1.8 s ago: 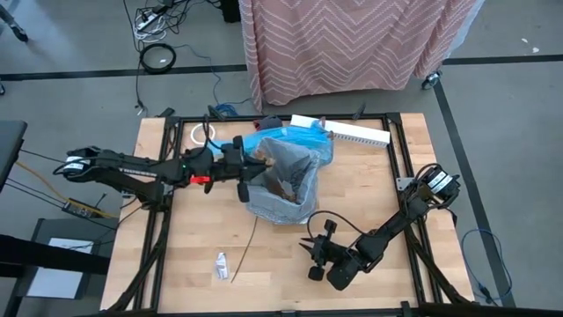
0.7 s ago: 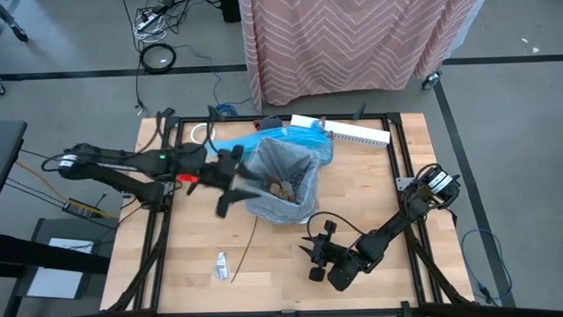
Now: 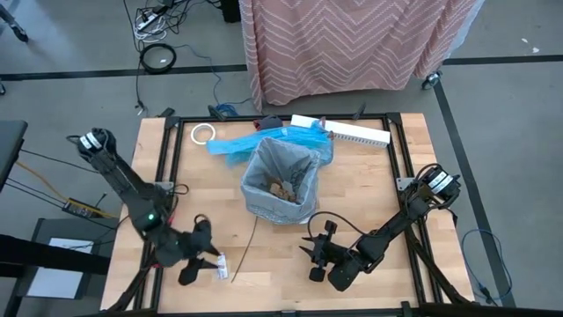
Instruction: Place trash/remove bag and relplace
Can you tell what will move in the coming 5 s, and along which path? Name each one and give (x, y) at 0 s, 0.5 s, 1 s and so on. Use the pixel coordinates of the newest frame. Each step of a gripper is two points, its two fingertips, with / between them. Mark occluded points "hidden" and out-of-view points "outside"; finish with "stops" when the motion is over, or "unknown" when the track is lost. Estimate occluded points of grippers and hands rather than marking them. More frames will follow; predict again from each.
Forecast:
small white tube: (222, 266) (222, 266) (222, 265) (228, 258) (238, 225) (262, 192) (275, 166) (272, 162) (273, 178) (270, 188) (270, 188)
robot's left gripper: (220, 256)/(217, 268) (216, 264)/(211, 275) (223, 263)/(218, 273) (229, 263)/(229, 264) (241, 233)/(241, 233) (265, 193)/(265, 193) (280, 172)/(280, 172) (273, 162)/(273, 163) (274, 161)/(273, 171) (262, 211)/(256, 220) (237, 211)/(237, 221)

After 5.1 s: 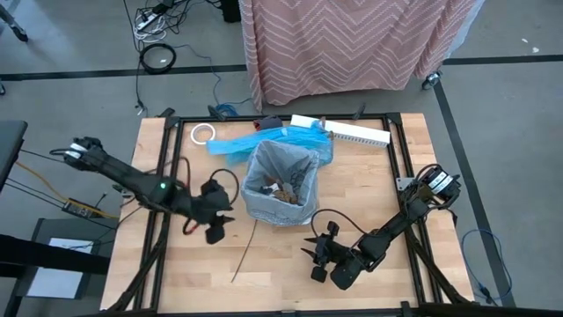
long thin twig: (245, 250) (245, 250) (245, 250) (245, 250) (231, 246) (212, 240) stops
robot's left gripper: (233, 209)/(235, 218) (242, 212)/(246, 218) (248, 211)/(253, 216) (255, 210)/(261, 216) (253, 213)/(254, 214) (240, 217)/(240, 217) (235, 208)/(235, 208) (237, 212)/(239, 214) (237, 210)/(241, 220) (236, 213)/(240, 221) (240, 216)/(240, 216)

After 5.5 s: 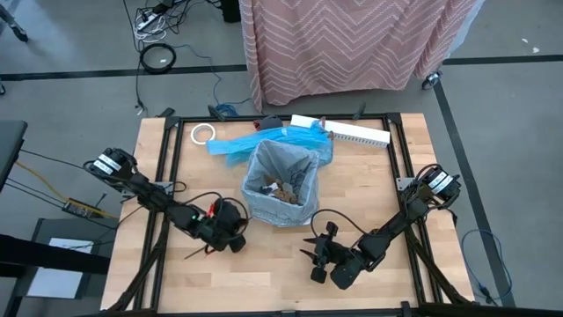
long thin twig: (216, 242) (231, 262) (234, 244) (245, 207) (248, 185) (254, 170) (265, 170) (277, 172) (285, 174) (288, 176) (290, 178)
robot's left gripper: (247, 222)/(247, 222) (259, 253)/(259, 254) (254, 228)/(253, 229) (268, 206)/(268, 207) (264, 182)/(263, 184) (258, 161)/(257, 163) (273, 154)/(273, 155) (285, 151)/(285, 152) (287, 152)/(286, 158) (282, 155)/(279, 165) (278, 162)/(276, 172)

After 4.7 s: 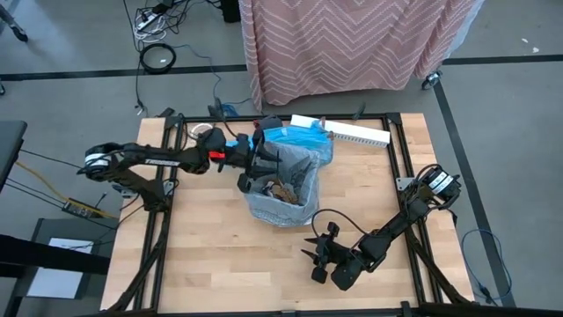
crumpled brown scrap: (279, 191) (279, 191) (279, 191) (279, 191) (279, 191) (279, 191) (279, 191) (279, 191) (279, 191) (279, 191) (288, 203)
small white tube: (268, 188) (268, 188) (268, 188) (268, 188) (268, 188) (268, 188) (268, 188) (268, 188) (268, 188) (268, 188) (277, 199)
long thin twig: (289, 177) (290, 178) (296, 173) (296, 173) (296, 173) (296, 173) (296, 173) (296, 173) (296, 174) (296, 174) (307, 185)
grey-blue trash bag: (281, 183) (282, 183) (282, 183) (282, 183) (282, 183) (282, 183) (282, 184) (282, 184) (283, 187) (284, 188) (296, 196)
brown trash bin: (281, 185) (281, 185) (281, 185) (281, 185) (281, 185) (282, 185) (282, 185) (282, 185) (283, 187) (284, 188) (295, 196)
robot's left gripper: (282, 161)/(279, 171) (276, 157)/(274, 168) (252, 129)/(253, 140) (221, 140)/(222, 148) (228, 152)/(225, 156) (224, 155)/(220, 159) (224, 155)/(220, 160) (225, 158)/(220, 163) (230, 164)/(227, 170) (253, 169)/(253, 172) (262, 181)/(262, 184)
robot's right gripper: (302, 250)/(305, 241) (302, 248)/(305, 239) (307, 235)/(311, 226) (326, 235)/(330, 227) (322, 230)/(325, 226) (311, 225)/(316, 221) (304, 221)/(309, 218) (300, 218)/(300, 218) (300, 230)/(300, 230) (299, 231)/(299, 231) (310, 237)/(310, 237)

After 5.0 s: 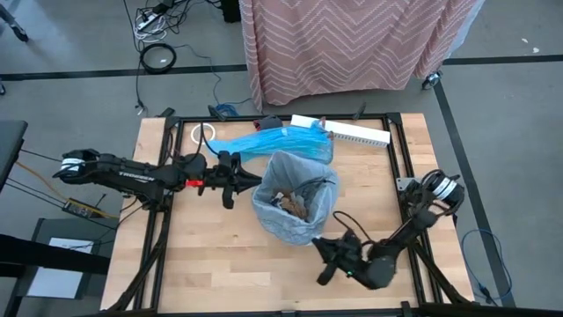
grey-blue trash bag: (296, 196) (297, 192) (300, 192) (306, 192) (310, 189) (307, 179) (304, 168) (310, 186) (307, 190) stops
brown trash bin: (295, 196) (297, 195) (301, 196) (308, 198) (311, 195) (307, 187) (304, 180) (313, 193) stops
robot's left gripper: (262, 181)/(262, 184) (263, 182)/(263, 184) (265, 193)/(265, 195) (281, 205)/(281, 207) (279, 187)/(279, 188) (275, 184)/(276, 185) (260, 169)/(261, 169) (286, 208)/(286, 209) (279, 223)/(279, 224) (263, 189)/(263, 190) (273, 198)/(274, 203)
robot's right gripper: (310, 237)/(310, 237) (326, 223)/(326, 223) (322, 193)/(322, 193) (316, 173)/(316, 173) (326, 180)/(326, 180) (327, 173)/(327, 173) (327, 173)/(327, 173) (327, 173)/(327, 173) (321, 172)/(321, 172) (326, 169)/(326, 169) (335, 190)/(335, 190)

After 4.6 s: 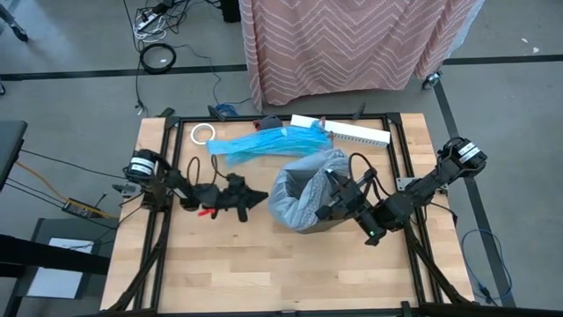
grey-blue trash bag: (308, 190) (309, 191) (311, 192) (319, 203) (329, 216) (327, 213) (325, 210) (325, 210) (327, 211) (328, 214) (323, 214)
brown trash bin: (314, 195) (315, 196) (315, 197) (327, 207) (342, 221) (346, 223) (349, 225) (350, 225) (354, 228) stops
robot's left gripper: (268, 195)/(268, 196) (274, 199)/(275, 203) (280, 186)/(282, 189) (301, 201)/(302, 204) (297, 216)/(297, 220) (295, 206)/(295, 209) (301, 206)/(300, 208) (305, 210)/(303, 211) (306, 214)/(306, 215) (301, 226)/(301, 226) (289, 215)/(289, 215)
robot's right gripper: (325, 169)/(325, 169) (337, 192)/(337, 192) (341, 201)/(341, 201) (340, 203)/(340, 203) (333, 196)/(333, 196) (336, 179)/(336, 179) (346, 166)/(346, 166) (343, 161)/(343, 161) (340, 162)/(340, 162) (339, 158)/(339, 158) (336, 159)/(336, 159)

